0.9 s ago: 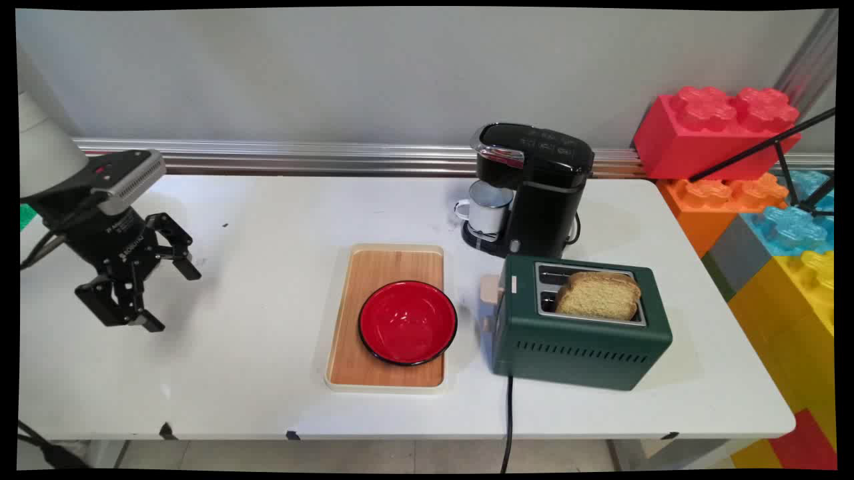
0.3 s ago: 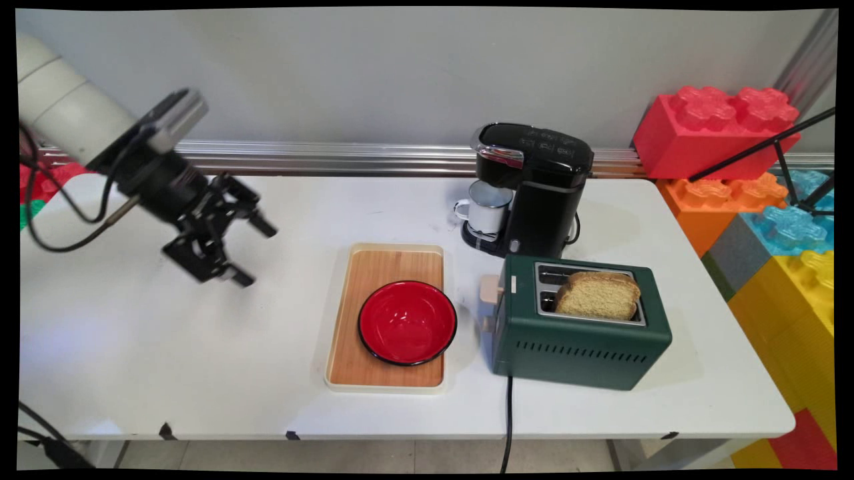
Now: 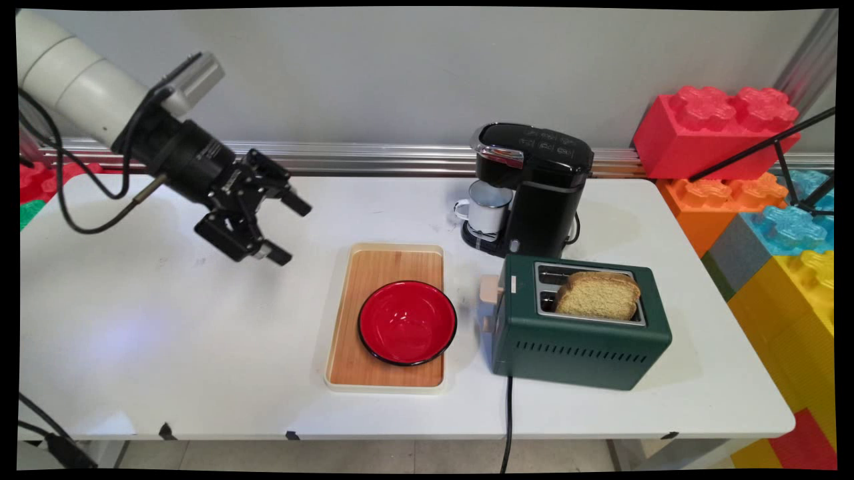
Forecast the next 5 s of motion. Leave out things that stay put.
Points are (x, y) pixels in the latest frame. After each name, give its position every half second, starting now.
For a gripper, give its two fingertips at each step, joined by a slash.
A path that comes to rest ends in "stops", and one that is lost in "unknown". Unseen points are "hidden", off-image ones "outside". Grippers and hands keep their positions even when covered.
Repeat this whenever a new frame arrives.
black robot gripper: (287, 261)/(308, 211) (310, 253)/(327, 213) (330, 242)/(338, 226) (344, 241)/(349, 233) (374, 244)/(378, 236) (418, 250)/(422, 242) (454, 260)/(457, 252) (468, 270)/(472, 262) (481, 279)/(485, 271) (486, 284)/(490, 277) (489, 289)/(494, 282)

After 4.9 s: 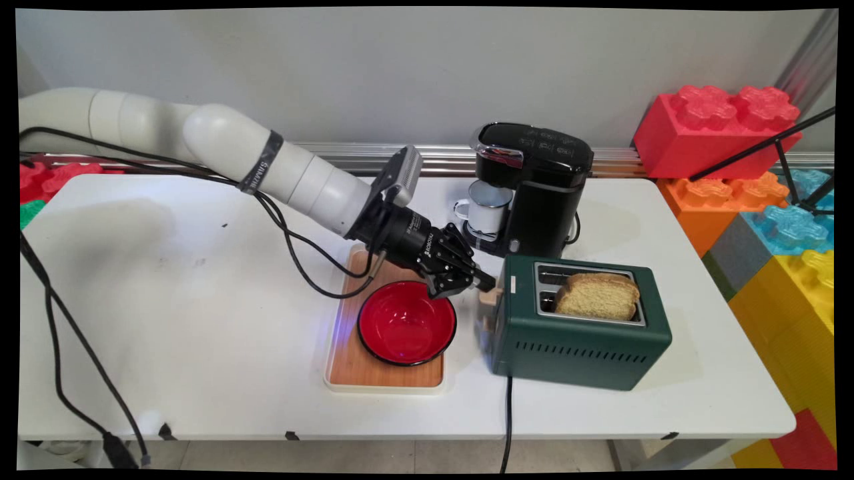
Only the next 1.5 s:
beige toaster lever: (490, 291) (488, 298) (487, 306) (486, 312)
slice of bread: (596, 301) (595, 308) (594, 315) (592, 320)
black robot gripper: (490, 288)/(494, 281) (488, 296)/(492, 289) (487, 303)/(491, 297) (486, 309)/(490, 303)

